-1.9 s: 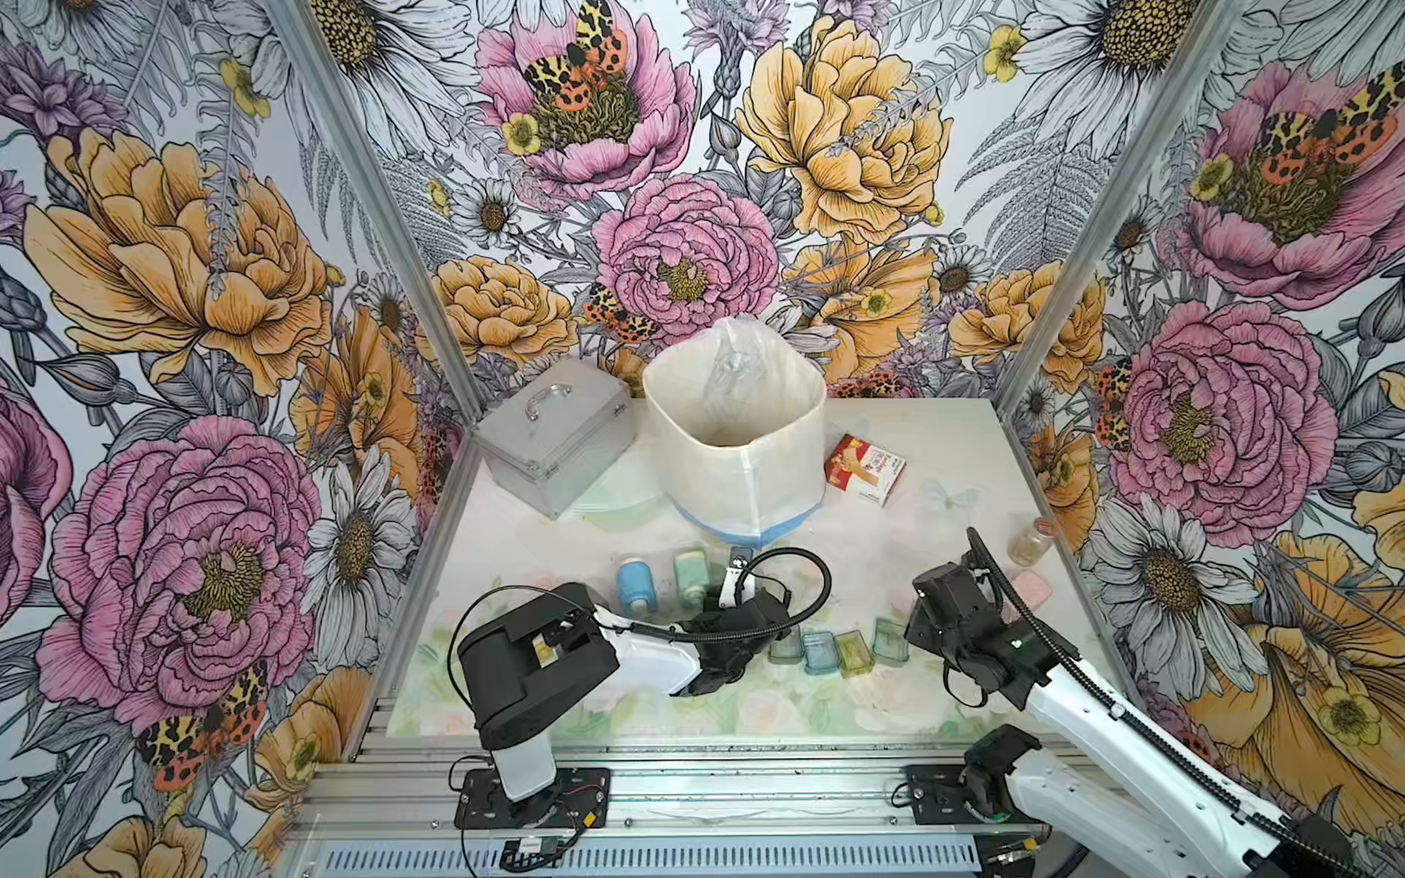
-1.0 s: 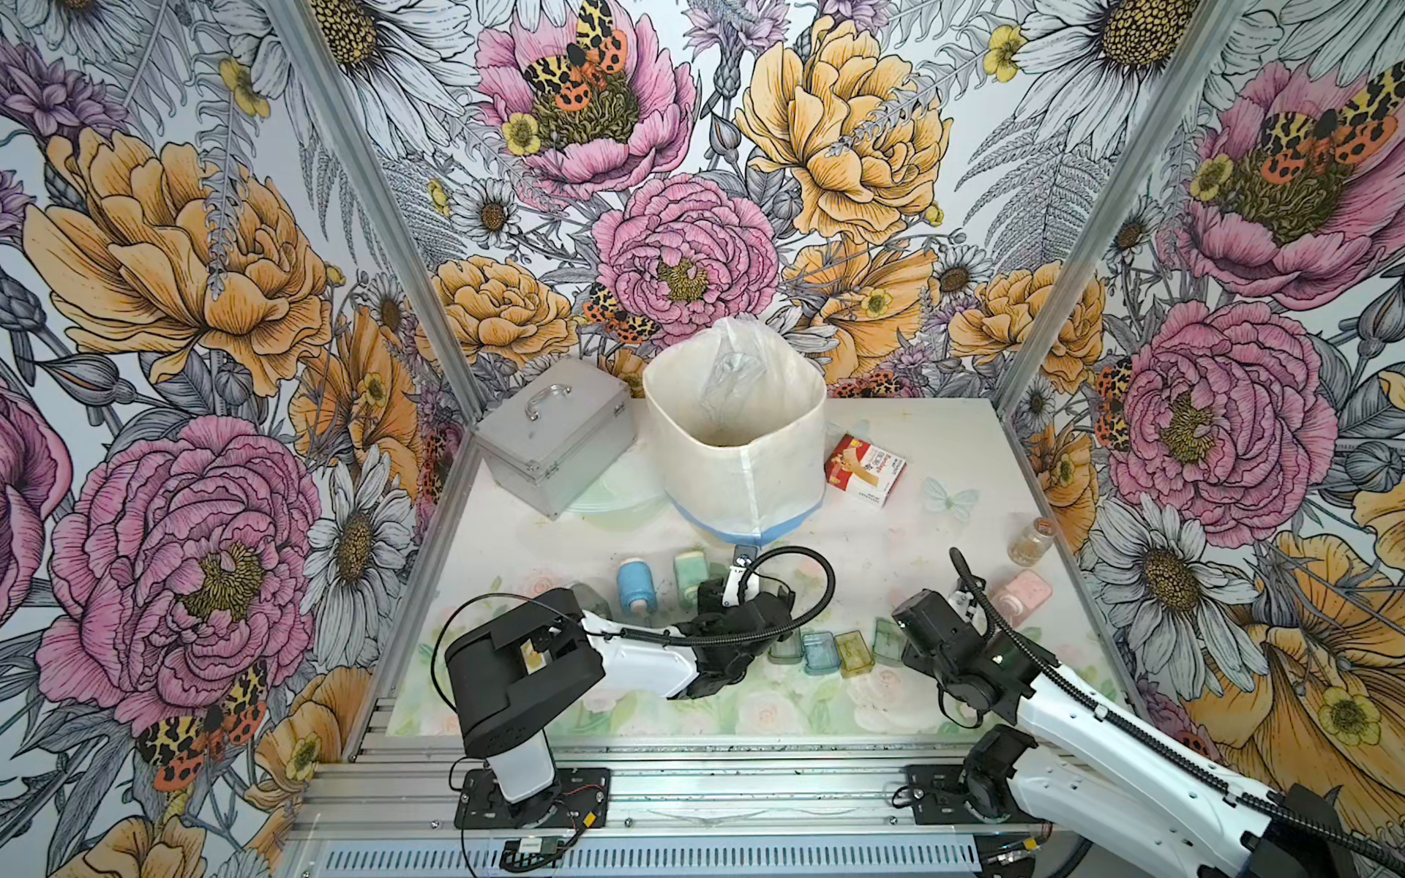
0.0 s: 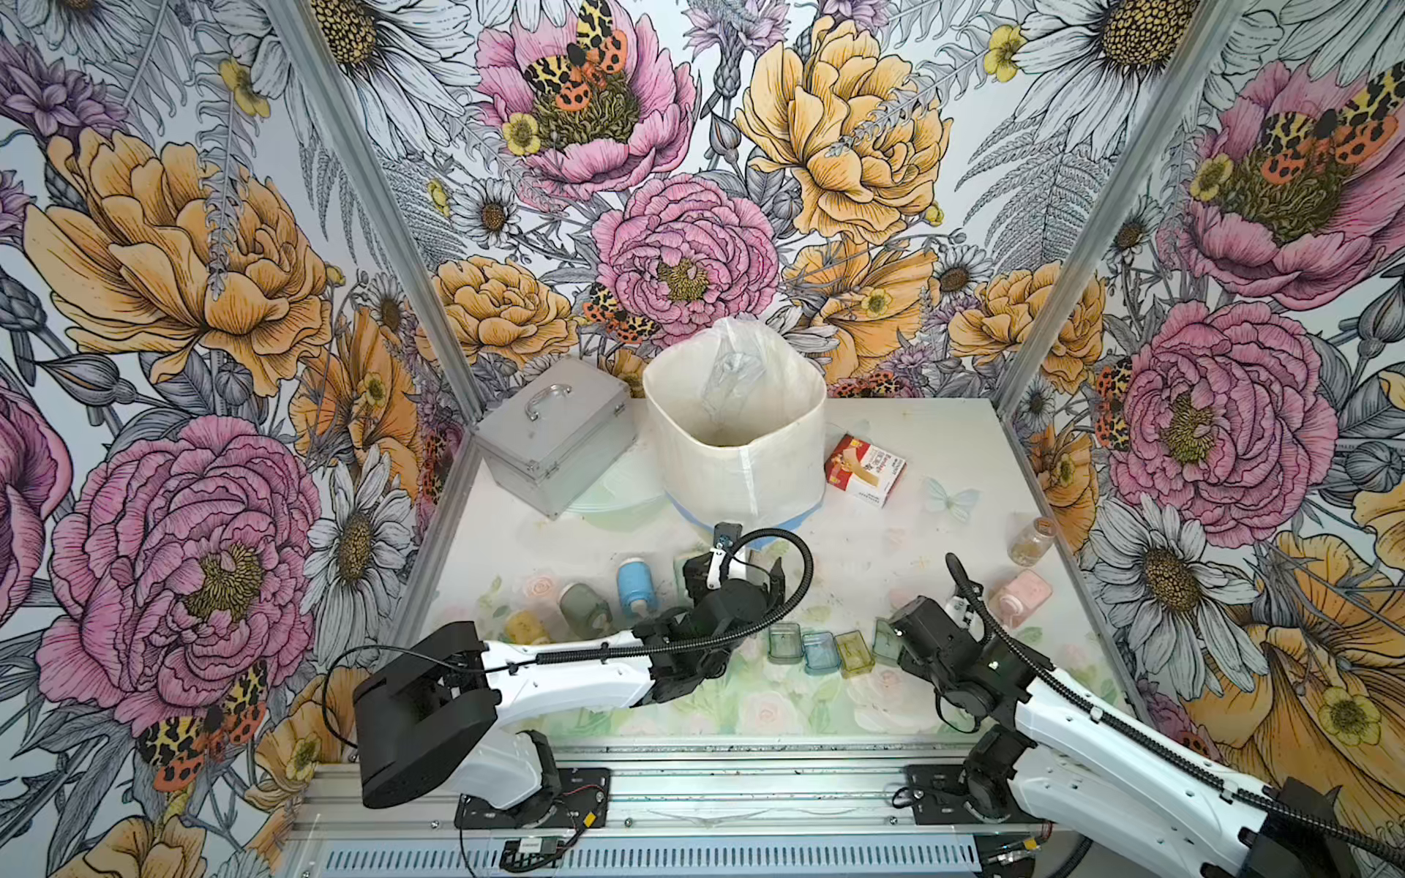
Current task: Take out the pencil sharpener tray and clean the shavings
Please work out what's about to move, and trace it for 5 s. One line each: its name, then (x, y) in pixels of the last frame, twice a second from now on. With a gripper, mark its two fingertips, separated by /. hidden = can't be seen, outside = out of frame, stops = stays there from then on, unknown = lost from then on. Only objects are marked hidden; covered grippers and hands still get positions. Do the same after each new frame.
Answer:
pink pencil sharpener: (1021, 597) (1021, 597) hidden hidden (1014, 599) (1014, 599) (1014, 599) (1013, 599) (1011, 598) (1006, 595) (984, 588)
robot's left gripper: (720, 552)/(779, 562) (716, 550)/(776, 563) (763, 546)/(818, 578) (801, 545)/(849, 585) (789, 554)/(835, 597) (786, 558)/(832, 601) (809, 570)/(853, 616) (837, 587)/(880, 635) (828, 577)/(874, 625) (828, 566)/(875, 612) (848, 571)/(893, 619)
robot's right gripper: (912, 640)/(949, 656) (904, 639)/(947, 658) (919, 585)/(968, 611) (997, 558)/(1052, 604) (1020, 570)/(1067, 625) (1024, 556)/(1066, 608) (1020, 560)/(1058, 605) (1018, 563)/(1050, 602) (1021, 571)/(1043, 599) (1011, 570)/(1032, 598) (993, 561)/(1012, 589)

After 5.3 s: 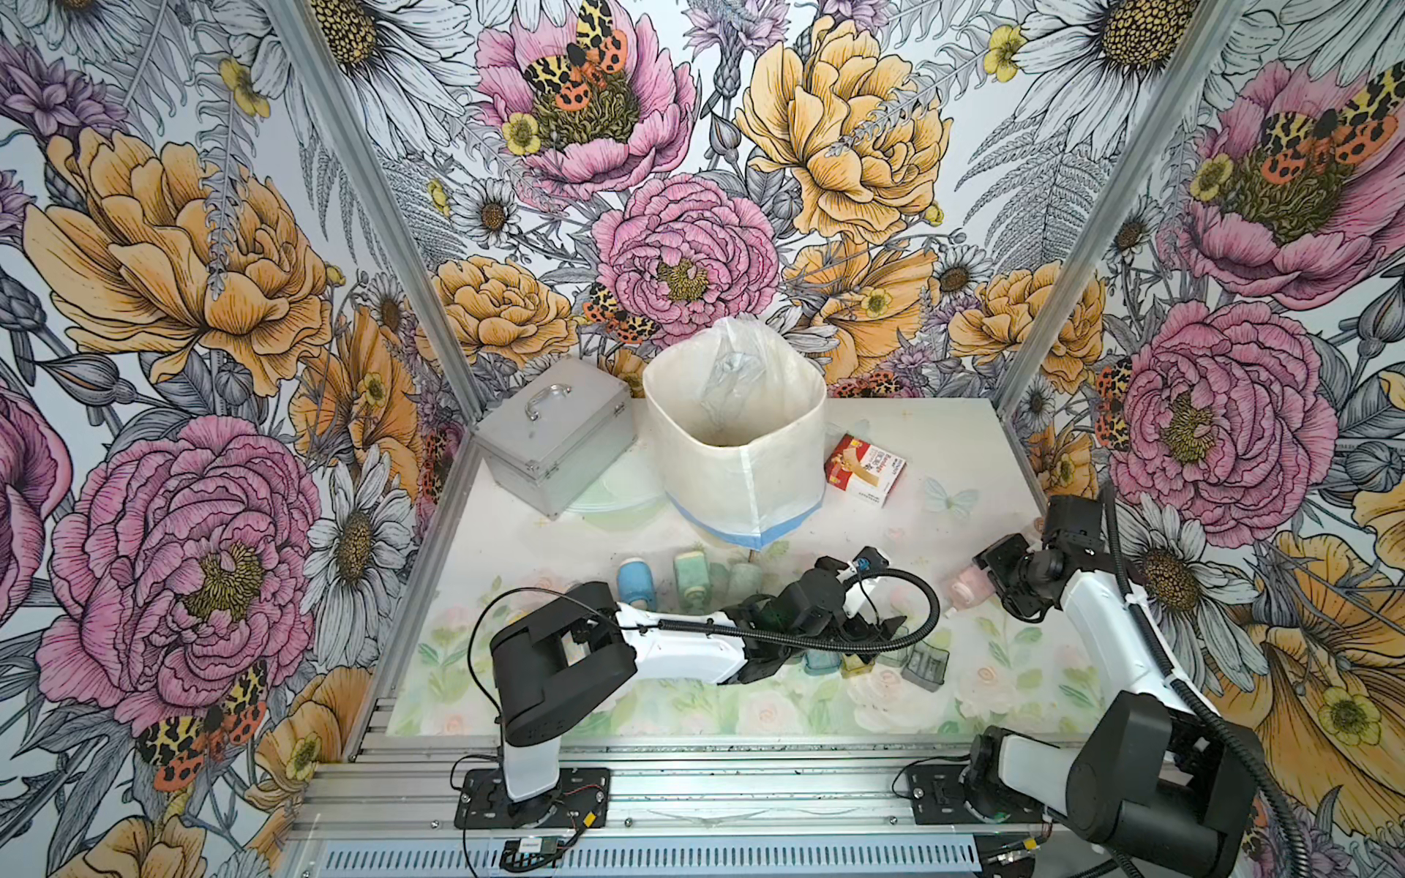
pink pencil sharpener: (973, 584) (942, 571) (925, 565) (913, 561) (906, 559) (901, 558) (897, 559) (891, 564) stops
robot's left gripper: (860, 571)/(904, 619) (876, 576)/(917, 628) (885, 558)/(929, 607) (887, 562)/(928, 609) (877, 551)/(919, 595) (866, 544)/(909, 586) (866, 545)/(905, 586) (872, 556)/(893, 581) (869, 559)/(890, 585) (869, 559)/(890, 586) (873, 569)/(892, 600)
robot's right gripper: (976, 559)/(996, 587) (945, 544)/(964, 571) (927, 537)/(945, 564) (910, 537)/(927, 565) (906, 535)/(923, 562) (902, 535)/(918, 562) (894, 536)/(909, 564) (891, 545)/(905, 573) (890, 548)/(905, 577) (888, 533)/(910, 569) (919, 498)/(942, 535)

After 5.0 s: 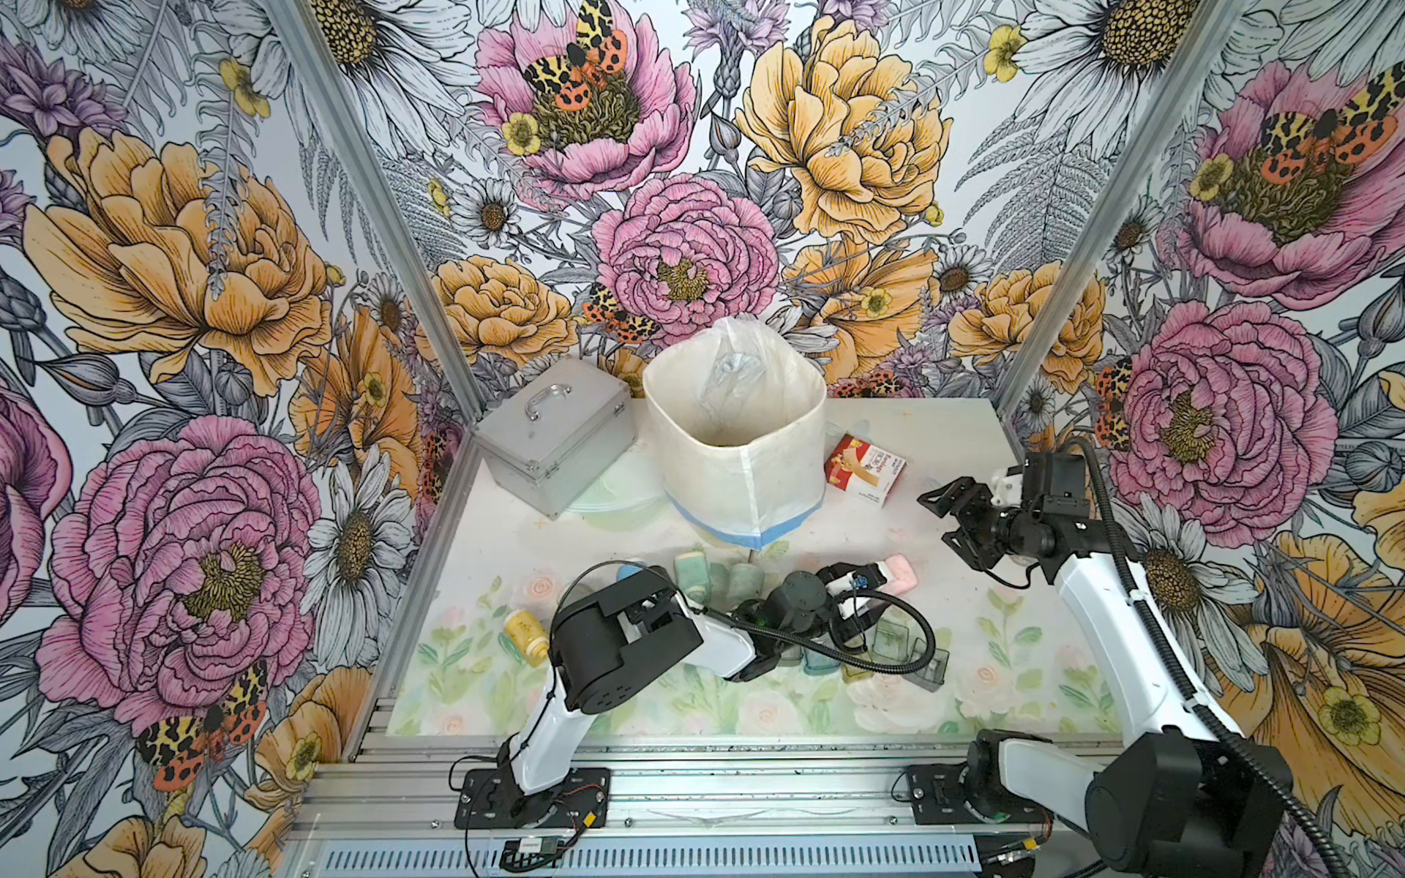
pink pencil sharpener: (893, 575) (878, 566) (854, 564) (815, 563) (776, 561) (738, 560) (721, 563) (707, 566) stops
clear pink shavings tray: hidden hidden hidden hidden hidden (753, 579) (736, 583) stops
robot's left gripper: (873, 569)/(892, 600) (861, 565)/(879, 595) (849, 567)/(861, 600) (832, 600)/(841, 634) (795, 584)/(800, 622) (750, 565)/(749, 602) (726, 566)/(723, 604) (723, 571)/(718, 611) stops
robot's right gripper: (919, 498)/(942, 535) (914, 507)/(942, 535) (918, 514)/(950, 532) (895, 519)/(916, 518) (863, 550)/(875, 528) (846, 576)/(845, 537) (794, 612)/(793, 559) (747, 632)/(753, 573) (731, 625)/(739, 570) stops

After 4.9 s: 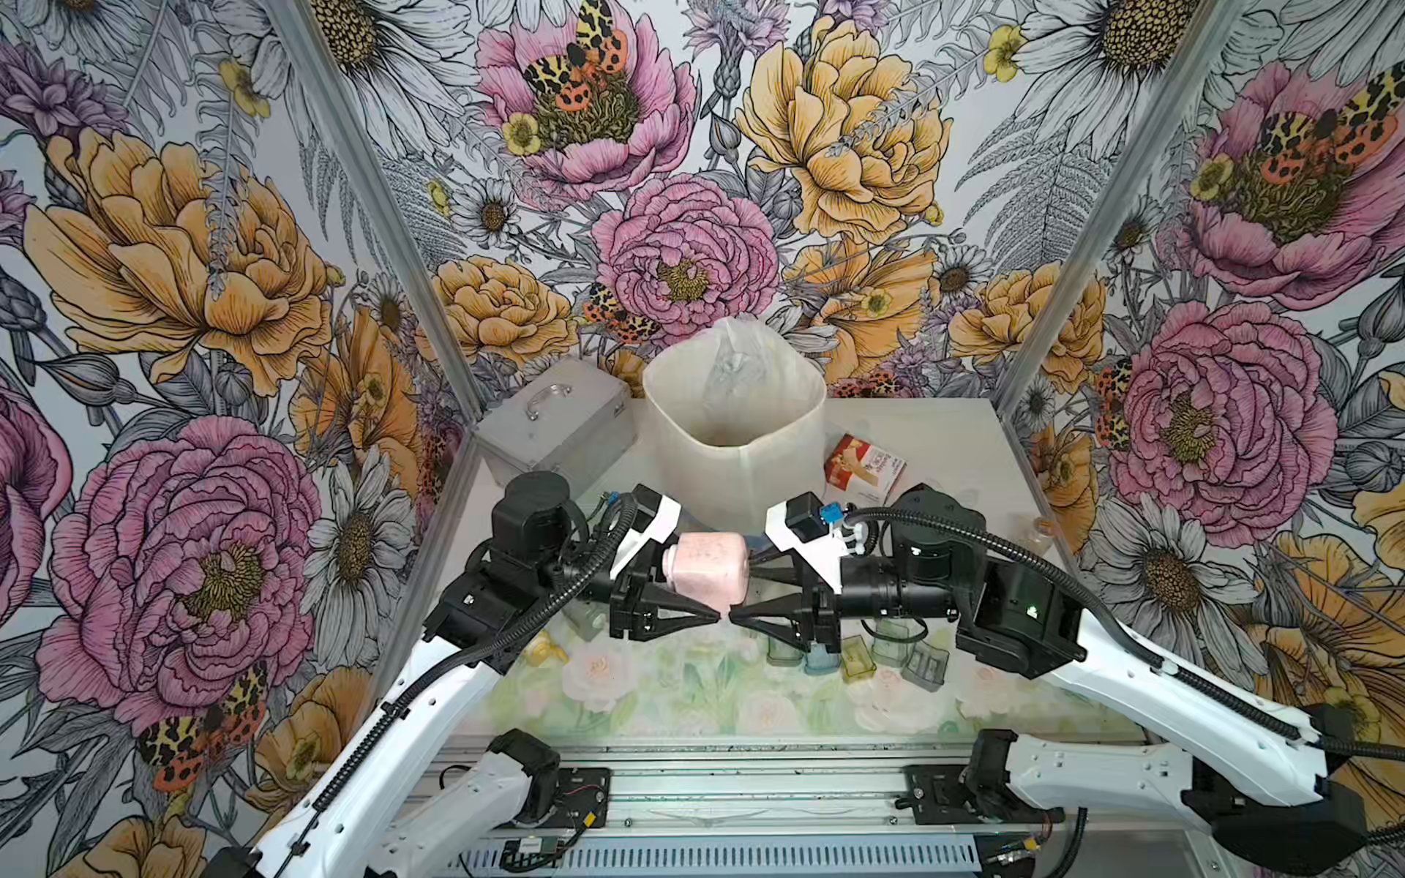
pink pencil sharpener: (707, 569) (700, 563) (686, 551) (662, 521) (637, 492) (613, 464) (595, 457) (603, 461) (609, 466) (618, 468) (639, 478)
clear pink shavings tray: (722, 588) (739, 585) (755, 571) (757, 558) (742, 508) (722, 449) (722, 408) (712, 386) (699, 370) stops
robot's left gripper: (723, 574)/(717, 614) (719, 570)/(714, 611) (703, 555)/(702, 597) (672, 521)/(684, 559) (642, 491)/(666, 518) (600, 474)/(633, 490) (578, 473)/(614, 484) (585, 478)/(621, 490) (591, 481)/(626, 494) (592, 482)/(627, 496) (621, 494)/(654, 510)
robot's right gripper: (730, 615)/(736, 573) (750, 608)/(757, 567) (772, 595)/(779, 557) (775, 581)/(784, 545) (760, 510)/(774, 486) (736, 453)/(753, 445) (736, 406)/(753, 415) (721, 383)/(735, 404) (705, 352)/(715, 382) (692, 350)/(695, 382) (703, 348)/(695, 381)

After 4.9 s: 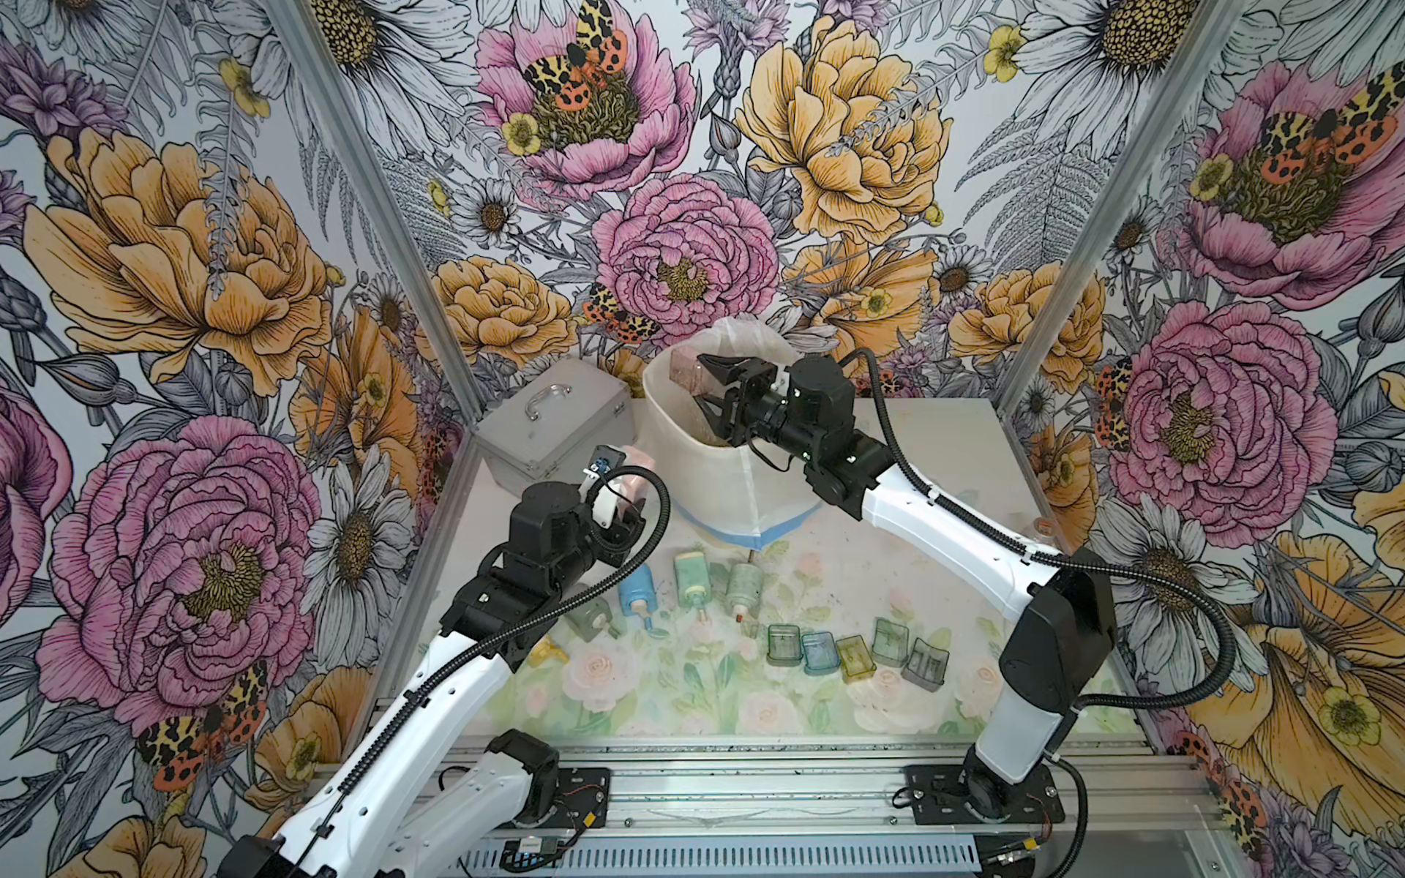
pink pencil sharpener: (630, 472) (661, 494) (666, 500) (669, 500) (679, 497) (683, 496) (678, 496) (674, 496) (677, 496) (687, 496) (696, 496)
clear pink shavings tray: (689, 373) (699, 348) (718, 364) (740, 396) (736, 411) (734, 420) (734, 420) (735, 421) (727, 400) (714, 365) (700, 329)
robot's left gripper: (607, 487)/(641, 503) (639, 509)/(673, 526) (641, 516)/(676, 532) (639, 517)/(675, 532) (654, 516)/(688, 533) (650, 504)/(683, 521) (648, 508)/(681, 524) (652, 507)/(684, 523) (655, 509)/(687, 524) (677, 506)/(710, 524) (678, 513)/(714, 529)
robot's right gripper: (700, 357)/(695, 390) (714, 319)/(696, 350) (734, 345)/(722, 379) (759, 372)/(760, 408) (746, 398)/(753, 432) (729, 390)/(740, 423) (750, 391)/(763, 424) (740, 401)/(754, 433) (739, 399)/(753, 430) (725, 335)/(730, 371) (716, 314)/(705, 348)

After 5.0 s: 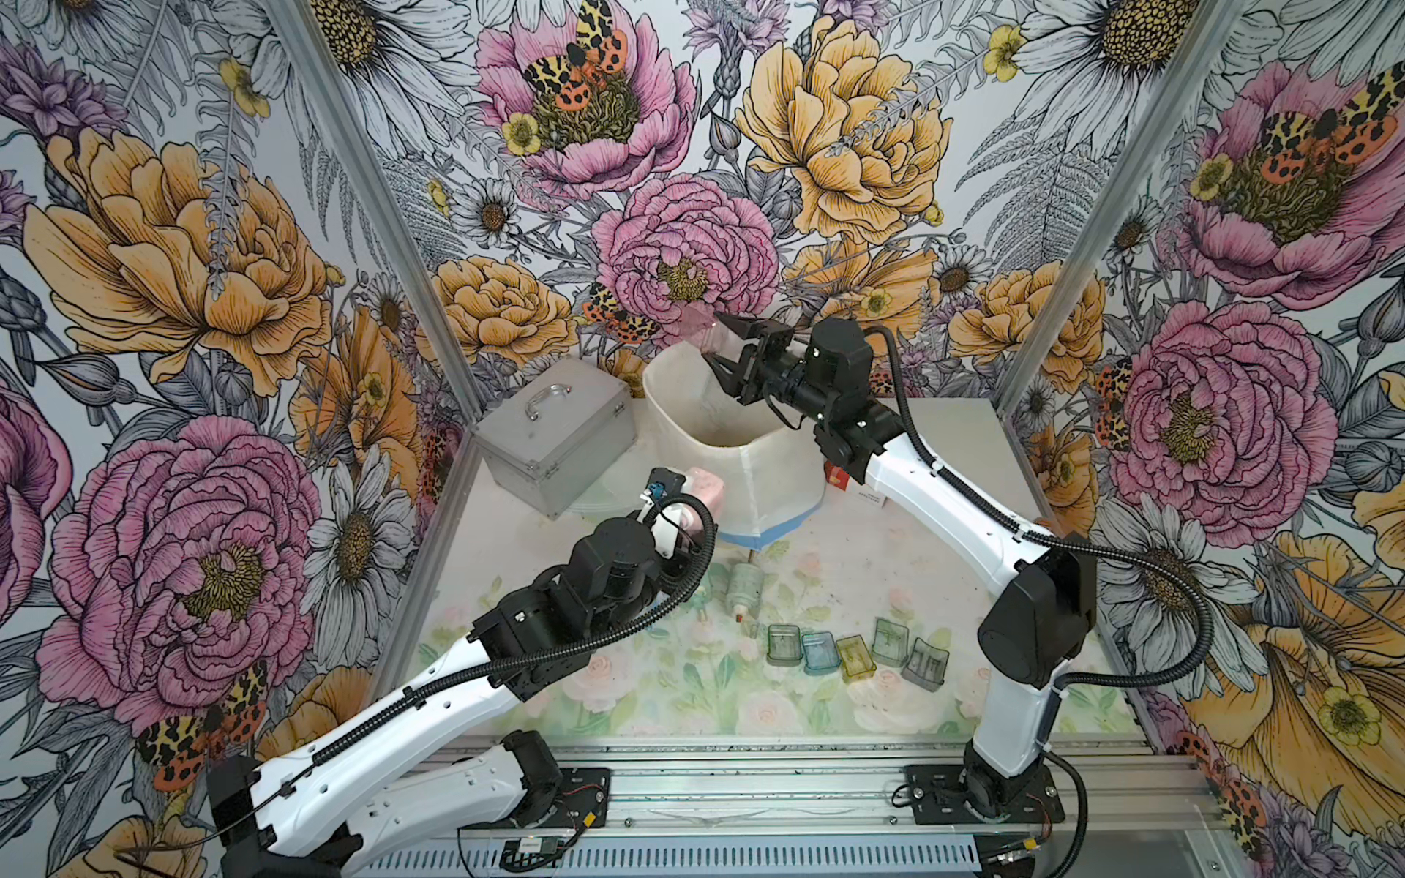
pink pencil sharpener: (696, 496) (737, 518) (775, 537) (797, 549) (808, 558) (817, 565) stops
clear pink shavings tray: (700, 329) (736, 335) (767, 347) (802, 385) (839, 441) (880, 497) (931, 557) (962, 593) hidden hidden hidden
robot's left gripper: (678, 513)/(714, 529) (711, 530)/(745, 548) (748, 538)/(781, 558) (782, 547)/(814, 568) (793, 550)/(823, 570) (804, 543)/(834, 563) stops
robot's right gripper: (716, 314)/(705, 348) (727, 309)/(711, 343) (775, 332)/(770, 364) (806, 389)/(823, 404) (851, 414)/(876, 420) (896, 479)/(927, 484) (943, 566)/(978, 577) (960, 596)/(995, 614) (965, 634)/(997, 658) (966, 652)/(995, 678) (954, 661)/(989, 687)

